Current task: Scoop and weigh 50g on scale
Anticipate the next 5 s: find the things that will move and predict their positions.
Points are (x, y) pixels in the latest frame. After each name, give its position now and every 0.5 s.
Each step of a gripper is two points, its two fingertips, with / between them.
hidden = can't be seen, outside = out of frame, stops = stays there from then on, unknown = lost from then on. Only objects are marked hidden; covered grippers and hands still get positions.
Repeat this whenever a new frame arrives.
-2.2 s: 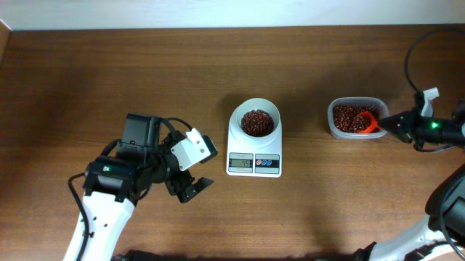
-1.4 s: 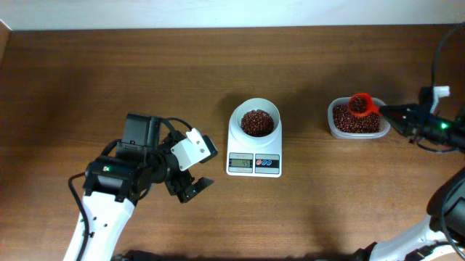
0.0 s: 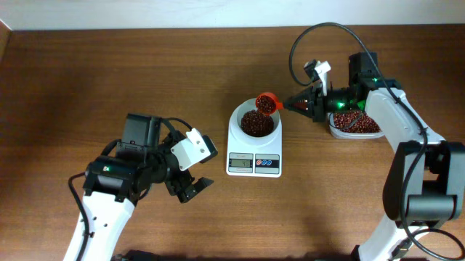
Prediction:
red measuring scoop: (278, 104) (278, 105) (278, 106) (278, 108) (278, 108) (278, 107) (305, 109) (338, 112) (367, 113) (361, 111) (353, 115)
robot's right gripper: (284, 103)/(284, 103) (284, 105)/(284, 105) (284, 107)/(284, 107) (284, 107)/(284, 107) (284, 107)/(284, 107) (284, 105)/(284, 105) (320, 96)/(320, 96) (387, 116)/(387, 116) (367, 116)/(367, 116) (357, 110)/(357, 110) (342, 116)/(342, 116)

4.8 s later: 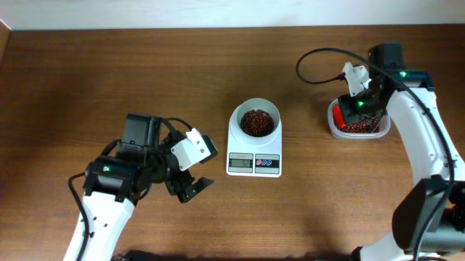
red measuring scoop: (347, 114) (362, 116) (370, 115) (366, 109) (283, 94) (268, 110) (269, 109) (270, 108) (265, 113) (262, 119) (270, 113)
robot's right gripper: (344, 113)/(345, 113) (362, 116)/(362, 116) (374, 110)/(374, 110) (362, 104)/(363, 104) (286, 93)/(286, 93) (268, 109)/(268, 109) (269, 108)/(269, 108) (268, 107)/(268, 107) (262, 114)/(262, 113) (258, 121)/(258, 120) (271, 111)/(271, 111)

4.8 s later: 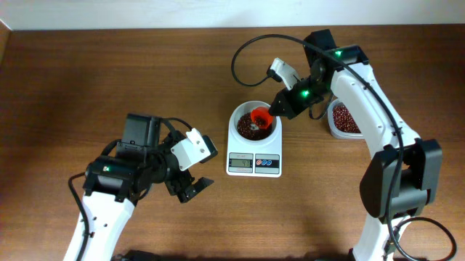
red measuring scoop: (270, 114) (271, 111) (271, 109) (266, 108) (265, 107) (270, 108) (308, 111) (345, 114) (382, 117) (352, 148) (330, 175)
robot's right gripper: (271, 112)/(271, 112) (275, 112)/(276, 112) (271, 107)/(271, 107) (267, 106)/(267, 106) (266, 104)/(266, 104) (271, 105)/(272, 105) (356, 111)/(356, 111) (367, 107)/(367, 107) (381, 124)/(381, 123) (337, 176)/(338, 176) (324, 174)/(329, 177)

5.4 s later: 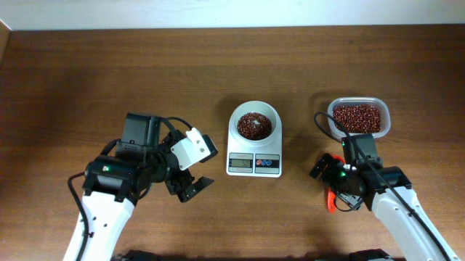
robot's left gripper: (194, 147)/(212, 181) (194, 147)/(212, 181) (194, 147)/(212, 181) (194, 147)/(212, 181) (194, 147)/(212, 181) (194, 147)/(212, 181) (194, 147)/(212, 181) (194, 147)/(212, 181) (194, 147)/(212, 181) (194, 147)/(211, 181) (144, 204)/(178, 239)
robot's right gripper: (314, 171)/(341, 193) (316, 179)/(343, 201) (333, 169)/(361, 192) (365, 159)/(384, 177) (364, 149)/(382, 164) (347, 154)/(384, 159) stops

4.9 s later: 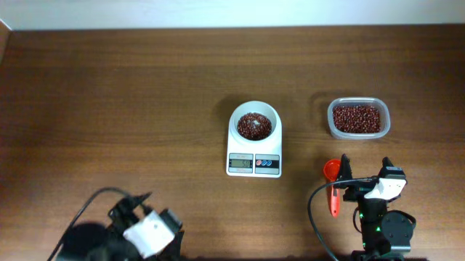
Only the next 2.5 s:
robot's left gripper: (152, 191)/(183, 228) (126, 221)/(168, 248) (121, 160)/(167, 169) (137, 157)/(176, 162) stops

